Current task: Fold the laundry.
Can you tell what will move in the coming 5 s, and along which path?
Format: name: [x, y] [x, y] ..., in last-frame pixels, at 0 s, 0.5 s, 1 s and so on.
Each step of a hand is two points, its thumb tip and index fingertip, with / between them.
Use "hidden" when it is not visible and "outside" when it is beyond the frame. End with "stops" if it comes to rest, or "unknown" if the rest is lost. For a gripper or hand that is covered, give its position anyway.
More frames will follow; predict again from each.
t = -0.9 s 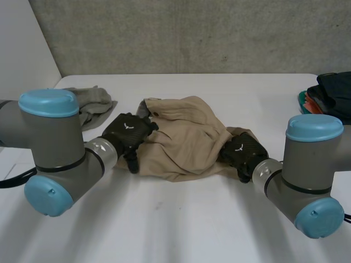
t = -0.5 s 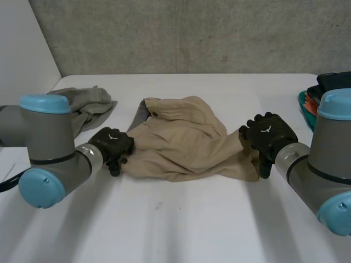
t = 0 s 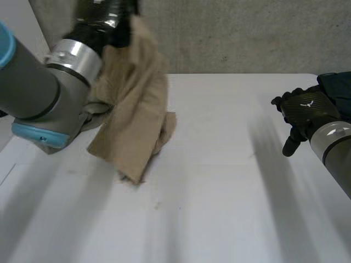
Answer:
khaki shorts: [133, 105] [171, 146] [194, 170] [192, 168] [190, 157] [193, 110] [189, 89] [179, 138] [179, 147] [183, 152] [198, 159]
left robot hand: [122, 44]/[135, 11] [121, 121]/[135, 76] [127, 187]/[141, 143] [139, 222]/[158, 183] [145, 207]/[164, 169] [120, 116]/[137, 96] [97, 43]/[112, 19] [120, 103]/[125, 66] [117, 201]/[132, 166] [112, 218]/[130, 186] [101, 213]/[122, 177]
right robot hand: [287, 153]/[273, 102] [265, 161]/[239, 111] [268, 174]/[238, 134] [289, 196]/[258, 164] [277, 190]/[246, 160] [261, 164]/[245, 149] outside [261, 124]/[251, 95] [253, 208]/[231, 169] [252, 198]/[233, 172] [288, 200]/[267, 178]

